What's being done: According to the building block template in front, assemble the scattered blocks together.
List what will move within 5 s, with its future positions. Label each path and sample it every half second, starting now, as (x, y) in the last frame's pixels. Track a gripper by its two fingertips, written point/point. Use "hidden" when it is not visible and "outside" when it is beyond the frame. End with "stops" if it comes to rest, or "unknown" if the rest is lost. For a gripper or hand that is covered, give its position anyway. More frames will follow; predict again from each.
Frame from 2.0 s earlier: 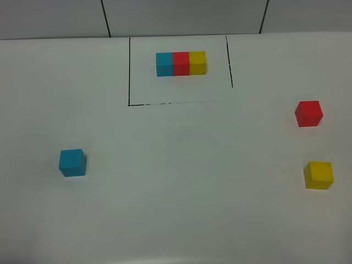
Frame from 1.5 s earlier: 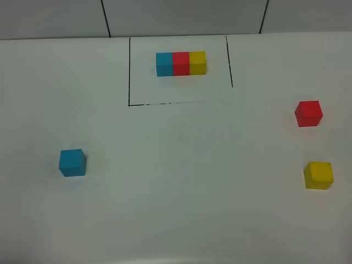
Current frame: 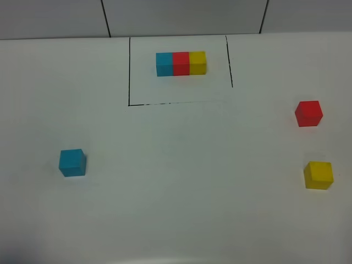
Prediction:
blue cube: (73, 163) (73, 163) (73, 163) (73, 163) (73, 163) (72, 163) (72, 163) (71, 163) (91, 139) (138, 125) (173, 121)
left gripper: outside (25, 164)/(0, 170) (38, 164)/(8, 170) (61, 164)/(22, 168) (84, 163)/(36, 166) (83, 164)/(43, 166) (83, 166)/(50, 166) (82, 167)/(56, 166) (101, 144)/(78, 135) (147, 135)/(131, 119) (173, 135)/(173, 114)

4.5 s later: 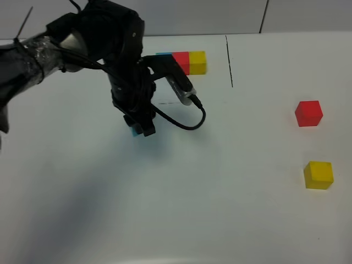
blue cube: (140, 124) (174, 121) (187, 128) stops
left gripper: (149, 135)/(134, 119) (174, 135)/(174, 114) (188, 143)/(187, 121) (189, 141)/(188, 119) (196, 128)/(191, 111) (202, 115)/(194, 103) (200, 96)/(188, 87) (154, 42)/(139, 32) (99, 40)/(80, 30) (41, 73)/(20, 69) (5, 126)/(0, 124)

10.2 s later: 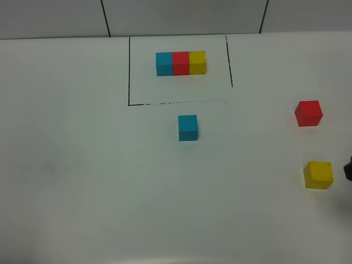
red cube: (309, 113) (309, 113) (309, 113) (309, 113) (308, 114) (274, 121) (240, 124) (224, 125) (214, 126) (213, 127) (206, 126)
right gripper: (348, 178)/(351, 179) (320, 126)/(337, 126) (291, 118)/(339, 109) (292, 117)/(331, 109) (298, 117)/(321, 110) (271, 127)/(280, 113) (241, 133)/(241, 115) (226, 133)/(225, 116) (216, 134)/(215, 118) (214, 135)/(214, 119) (207, 135)/(207, 118)

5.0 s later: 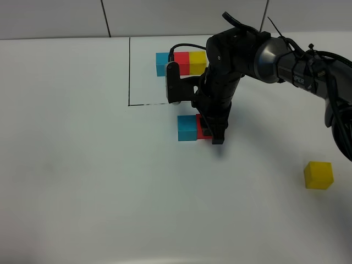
yellow cube: (318, 175) (318, 175) (318, 175) (318, 175) (318, 175) (318, 175) (315, 176) (277, 138) (255, 127) (241, 126) (231, 125)
right gripper: (207, 135)/(207, 118) (208, 136)/(207, 120) (210, 139)/(207, 126) (257, 144)/(251, 130) (279, 159)/(297, 153) (290, 177)/(339, 179) (300, 183)/(330, 177) (277, 150)/(282, 132) (259, 140)/(257, 120) (244, 138)/(242, 119) (234, 137)/(231, 118)

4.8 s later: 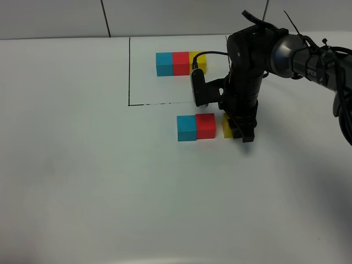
yellow cube: (232, 125) (229, 125) (225, 126) stops
right gripper: (236, 137)/(233, 118) (232, 137)/(229, 118) (228, 138)/(225, 119) (226, 139)/(223, 119) (224, 139)/(222, 119) (233, 138)/(225, 122) (271, 132)/(261, 117) (309, 127)/(298, 112) (333, 124)/(320, 109) outside outside

